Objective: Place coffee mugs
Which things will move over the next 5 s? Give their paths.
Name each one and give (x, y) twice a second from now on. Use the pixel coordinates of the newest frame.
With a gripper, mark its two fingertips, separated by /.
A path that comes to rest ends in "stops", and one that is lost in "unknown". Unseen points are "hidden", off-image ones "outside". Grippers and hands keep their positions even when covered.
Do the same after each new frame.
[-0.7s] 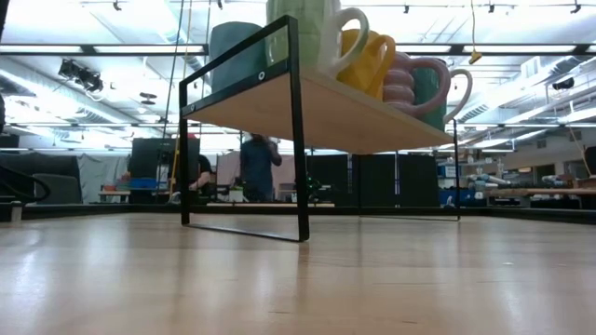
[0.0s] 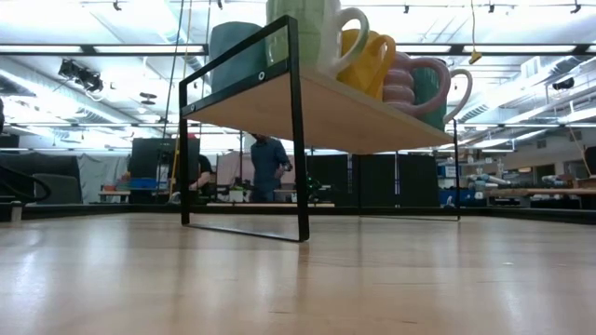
left gripper: outside outside outside outside (161, 6)/(159, 2) (150, 7)/(149, 3) (138, 6)/(137, 3) (141, 11)/(139, 8) (141, 12)/(139, 8) (141, 15)/(139, 11) (143, 37)/(142, 33)
right gripper: outside outside outside outside (504, 0)/(520, 0) (499, 0)/(516, 0) (501, 8)/(513, 6) (473, 36)/(476, 24) (474, 10)/(487, 7) (472, 4)/(489, 0) (476, 20)/(484, 5)

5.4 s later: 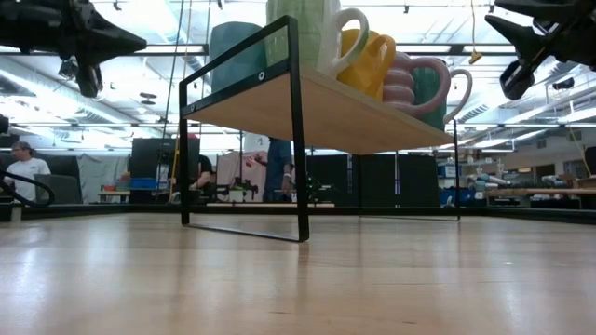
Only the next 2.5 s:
left gripper: (147, 46)/(145, 41) (157, 80)/(156, 75) stops

